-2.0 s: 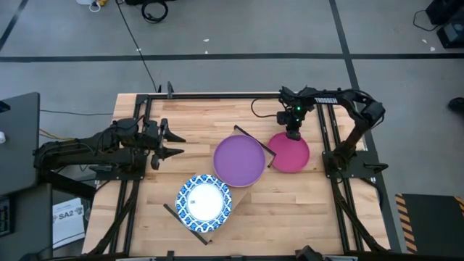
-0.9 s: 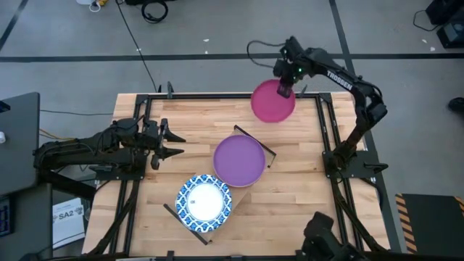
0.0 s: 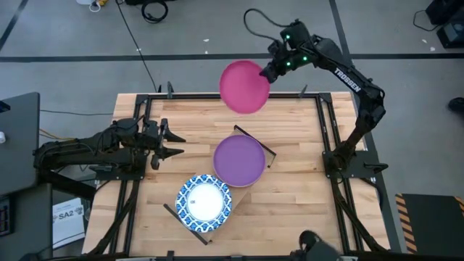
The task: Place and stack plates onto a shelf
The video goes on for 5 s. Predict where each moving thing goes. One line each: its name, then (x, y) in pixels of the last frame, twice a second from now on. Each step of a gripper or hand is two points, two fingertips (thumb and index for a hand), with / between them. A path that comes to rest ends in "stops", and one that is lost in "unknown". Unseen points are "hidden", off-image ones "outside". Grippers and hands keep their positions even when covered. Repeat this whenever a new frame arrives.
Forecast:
pink plate: (244, 87) (236, 121) (240, 147) (242, 154) (242, 157) (241, 159) stops
hand on the left: outside outside outside outside outside (174, 21)/(177, 27) (99, 17)/(105, 19) (31, 15)/(37, 19) outside outside outside
robot's left gripper: (186, 141)/(184, 151) (186, 141)/(184, 151) (186, 141)/(184, 151) (186, 141)/(184, 151) (186, 141)/(184, 151) (186, 141)/(184, 151) (186, 141)/(184, 151) (177, 142)/(175, 152) (171, 143)/(169, 153) (172, 141)/(171, 150) (171, 136)/(171, 145)
robot's right gripper: (260, 75)/(260, 75) (248, 103)/(248, 102) (248, 126)/(249, 125) (251, 135)/(251, 135) (249, 137)/(249, 136) (248, 137)/(249, 135) (244, 136)/(245, 133) (250, 127)/(251, 124) (258, 119)/(259, 115) (270, 125)/(271, 121) (285, 127)/(285, 123)

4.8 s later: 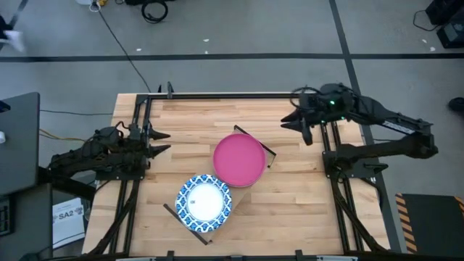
hand on the left: outside outside outside outside outside outside outside outside outside (65, 10)/(67, 13) (116, 18)/(120, 21)
robot's left gripper: (171, 136)/(171, 146) (177, 138)/(177, 147) stops
robot's right gripper: (280, 126)/(280, 122) (291, 129)/(290, 125) (302, 127)/(301, 122) (306, 128)/(306, 123) (306, 132)/(305, 128) (303, 134)/(303, 130) (294, 138)/(293, 134) (292, 145)/(291, 141) (290, 146)/(290, 142) (289, 148)/(288, 144) (290, 161)/(289, 157)

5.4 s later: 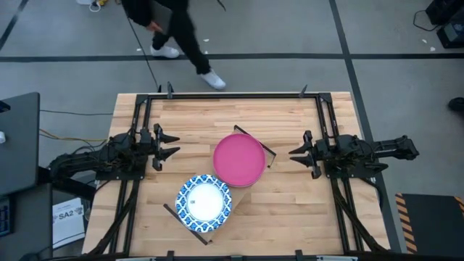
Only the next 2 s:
hand on the left: (159, 27)/(162, 31) (216, 40)/(219, 44) (269, 51)/(273, 55) (325, 77)/(327, 83) (368, 94)/(369, 100)
hand on the right: outside outside (326, 20)/(322, 23) (374, 36)/(370, 39) outside

